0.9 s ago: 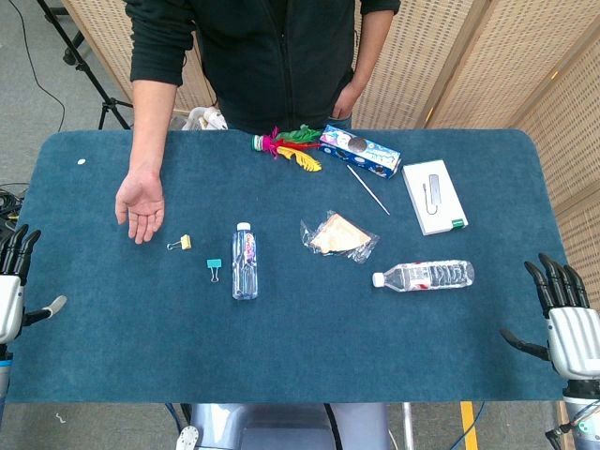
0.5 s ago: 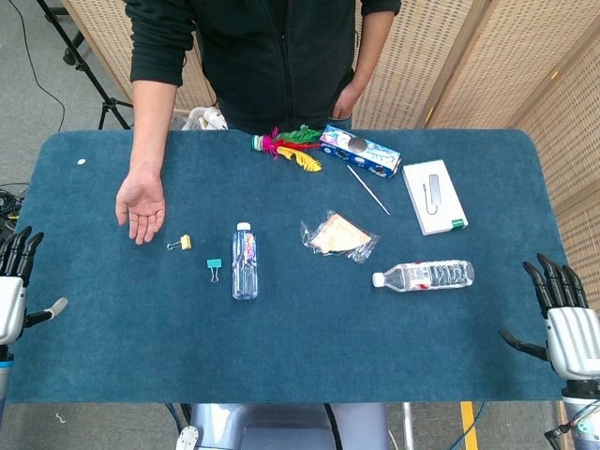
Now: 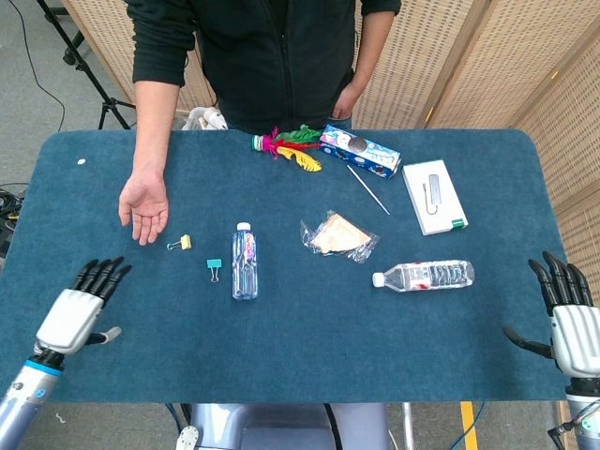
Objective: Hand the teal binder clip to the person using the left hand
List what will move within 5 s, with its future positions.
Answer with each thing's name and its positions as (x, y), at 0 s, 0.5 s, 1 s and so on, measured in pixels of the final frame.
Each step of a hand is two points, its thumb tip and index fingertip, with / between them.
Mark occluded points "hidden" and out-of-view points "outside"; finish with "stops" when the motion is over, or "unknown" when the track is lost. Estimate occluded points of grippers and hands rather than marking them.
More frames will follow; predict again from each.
teal binder clip: (215, 269) (215, 269) (215, 269) (215, 269) (214, 270) (213, 274) (227, 280) (242, 277) (172, 226) (142, 221) (164, 225)
left robot hand: (119, 330)/(130, 267) (160, 312)/(176, 258) (190, 288)/(201, 251) (208, 279)/(217, 251) (211, 276)/(215, 259) (208, 276)/(211, 262) (222, 281)/(226, 268) (235, 278)/(242, 264) (165, 229)/(168, 214) (136, 224)/(139, 210) (133, 234)/(130, 172)

